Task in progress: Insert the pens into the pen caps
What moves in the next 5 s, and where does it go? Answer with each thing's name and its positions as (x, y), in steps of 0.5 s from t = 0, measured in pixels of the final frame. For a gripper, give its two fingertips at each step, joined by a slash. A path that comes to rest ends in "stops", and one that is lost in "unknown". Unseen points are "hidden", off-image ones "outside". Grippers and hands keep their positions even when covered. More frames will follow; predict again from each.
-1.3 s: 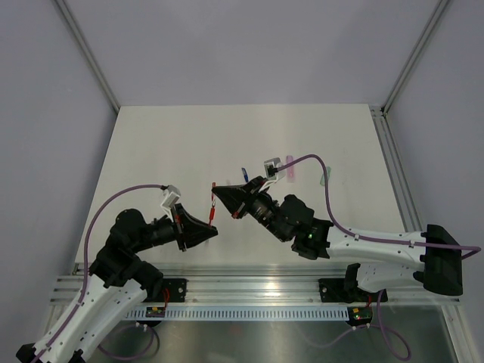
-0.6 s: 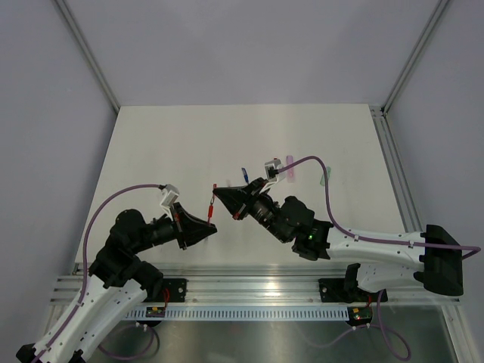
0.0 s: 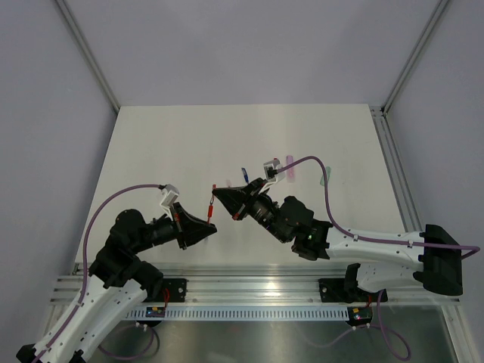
red pen with clear barrel: (209, 220) (209, 216) (212, 218) (213, 214) (214, 208) (215, 204) (214, 201) (214, 201) (215, 201) (223, 205) (230, 210)
robot's left gripper: (215, 226)/(216, 227) (216, 222)/(217, 223) (219, 222)/(219, 223) (221, 224)/(221, 225) (223, 211)/(223, 212) (223, 206)/(223, 208) (223, 205)/(223, 206) (223, 205)/(223, 206) (223, 205)/(224, 206) (229, 211)/(230, 212) (237, 214)/(237, 215)
robot's right gripper: (215, 189)/(215, 189) (213, 192)/(213, 192) (216, 195)/(216, 195) (217, 199)/(217, 199) (226, 215)/(230, 213) (221, 175)/(241, 164) (201, 169)/(214, 162) (200, 172)/(207, 168) (205, 176)/(206, 175) (218, 182)/(219, 182) (225, 184)/(226, 184)

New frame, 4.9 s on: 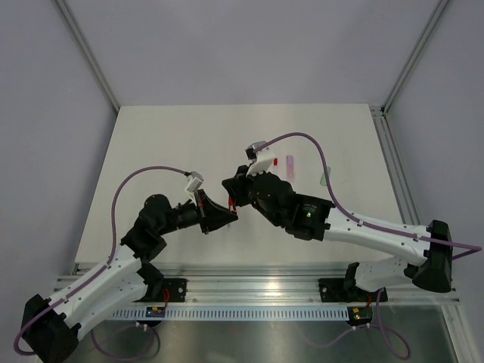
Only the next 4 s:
red pen with clear barrel: (230, 208) (230, 215) (228, 217) (238, 200) (258, 190) (268, 191) (261, 184) stops
red pen cap: hidden hidden hidden (237, 180) (256, 169) hidden hidden (259, 172) (259, 172)
robot's left gripper: (236, 213)/(237, 214) (237, 223)/(237, 224) (235, 223)/(236, 224) (233, 214)/(234, 215) (215, 216)/(225, 225) (182, 207)/(201, 219) stops
robot's right gripper: (225, 183)/(226, 183) (226, 193)/(227, 193) (223, 194)/(226, 193) (224, 202)/(224, 202) (258, 185)/(258, 185) (267, 184)/(267, 184) (259, 180)/(262, 180) (255, 181)/(270, 181) (261, 166)/(284, 164)

